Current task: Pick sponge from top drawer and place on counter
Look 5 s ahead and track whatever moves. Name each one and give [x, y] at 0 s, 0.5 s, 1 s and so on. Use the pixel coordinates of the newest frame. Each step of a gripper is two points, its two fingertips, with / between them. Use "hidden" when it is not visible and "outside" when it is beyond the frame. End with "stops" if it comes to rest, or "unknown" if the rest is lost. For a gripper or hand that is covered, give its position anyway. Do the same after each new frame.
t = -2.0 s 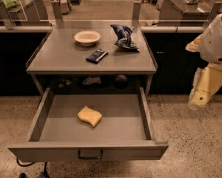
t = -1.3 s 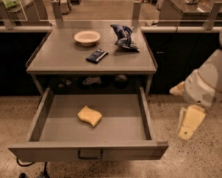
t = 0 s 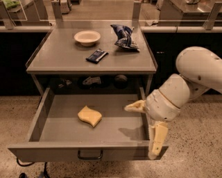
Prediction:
robot gripper: [152, 157]/[126, 108] [142, 154]/[119, 103] [132, 151]/[113, 98] [129, 158]/[127, 107] [124, 160]/[137, 115] [118, 161]/[133, 114] [99, 149]/[122, 103] [92, 135]/[123, 95] [89, 125]/[120, 89] [87, 115]/[114, 82] [85, 107]/[110, 78]

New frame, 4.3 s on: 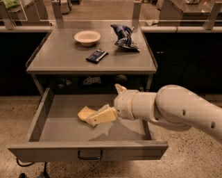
robot gripper: [87, 121]/[116, 85] [85, 108]/[111, 79] [84, 105]/[109, 77] [76, 107]/[103, 77] [69, 106]/[97, 76] [68, 110]/[96, 80] [68, 113]/[95, 83] [74, 118]/[97, 92] [79, 125]/[101, 100] [80, 128]/[101, 102] [81, 128]/[100, 103]

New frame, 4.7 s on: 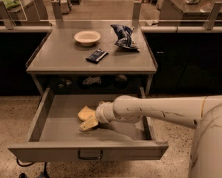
yellow sponge: [90, 116] [90, 116] [90, 116] [90, 115] [87, 109] [84, 96] [87, 77] [93, 62] [103, 58] [113, 56] [118, 58]
robot gripper: [80, 129]/[101, 102] [81, 127]/[99, 104] [83, 123]/[96, 106] [84, 120]/[93, 108] [81, 114]/[89, 102] [79, 101]/[87, 89] [82, 81]/[90, 70] [88, 67]/[96, 56] [98, 62]/[105, 52] [108, 60]/[115, 51] [112, 62]/[119, 53]

